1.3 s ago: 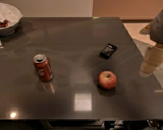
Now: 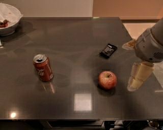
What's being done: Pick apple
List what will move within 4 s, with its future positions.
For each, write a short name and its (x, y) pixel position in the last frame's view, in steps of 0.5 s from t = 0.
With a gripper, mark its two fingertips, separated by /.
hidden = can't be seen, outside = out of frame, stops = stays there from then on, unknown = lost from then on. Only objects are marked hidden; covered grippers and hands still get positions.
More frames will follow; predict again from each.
red apple: (107, 80) (107, 80) (107, 80) (107, 80) (107, 80) (108, 80) (109, 75) (111, 67) (111, 58)
robot gripper: (123, 47)/(130, 90) (117, 52)/(125, 94) (111, 57)/(120, 97) (105, 62)/(115, 101) (103, 68)/(110, 100) (102, 72)/(108, 93) (103, 68)/(108, 86) (105, 60)/(110, 78) (104, 50)/(111, 70)

